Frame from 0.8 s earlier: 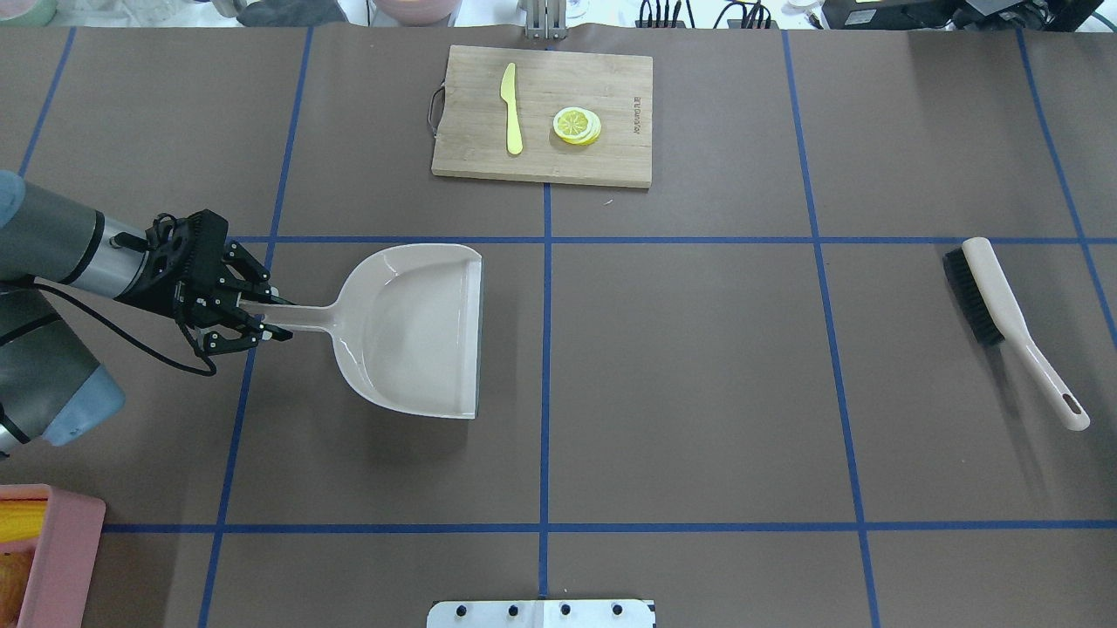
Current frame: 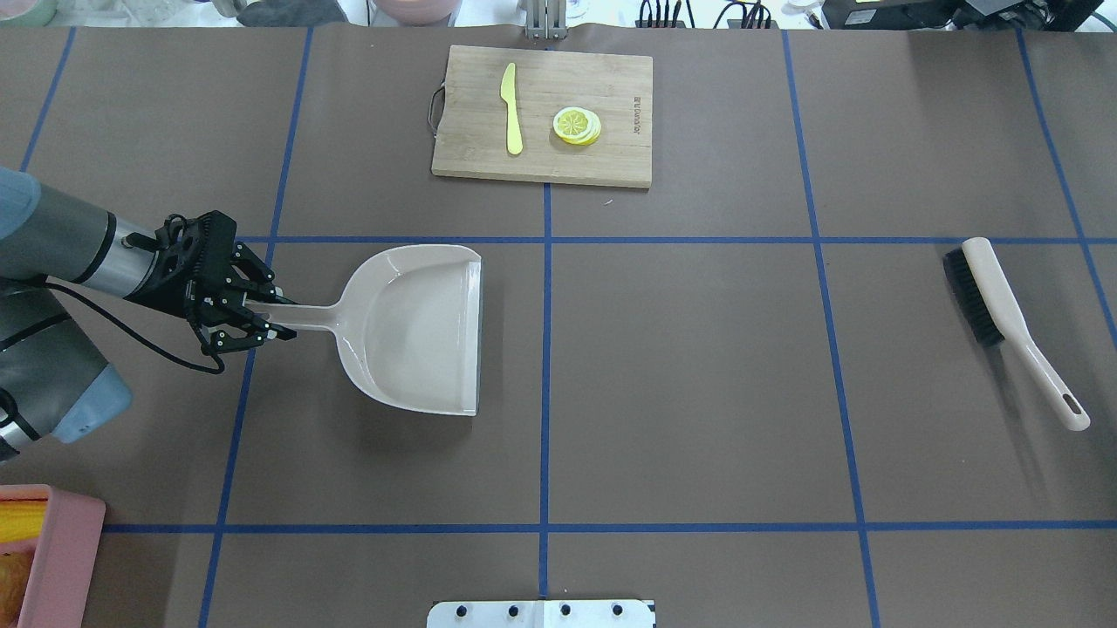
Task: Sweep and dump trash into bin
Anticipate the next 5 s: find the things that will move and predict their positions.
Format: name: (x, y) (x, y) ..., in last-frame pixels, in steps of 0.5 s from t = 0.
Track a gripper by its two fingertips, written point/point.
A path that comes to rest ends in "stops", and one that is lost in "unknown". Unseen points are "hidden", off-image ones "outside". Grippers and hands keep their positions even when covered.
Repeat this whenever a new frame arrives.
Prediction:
robot's left gripper: (295, 310)/(291, 333) (294, 307)/(289, 339) (284, 286)/(273, 348) (203, 276)/(200, 343) (41, 233)/(62, 291) outside outside outside stops

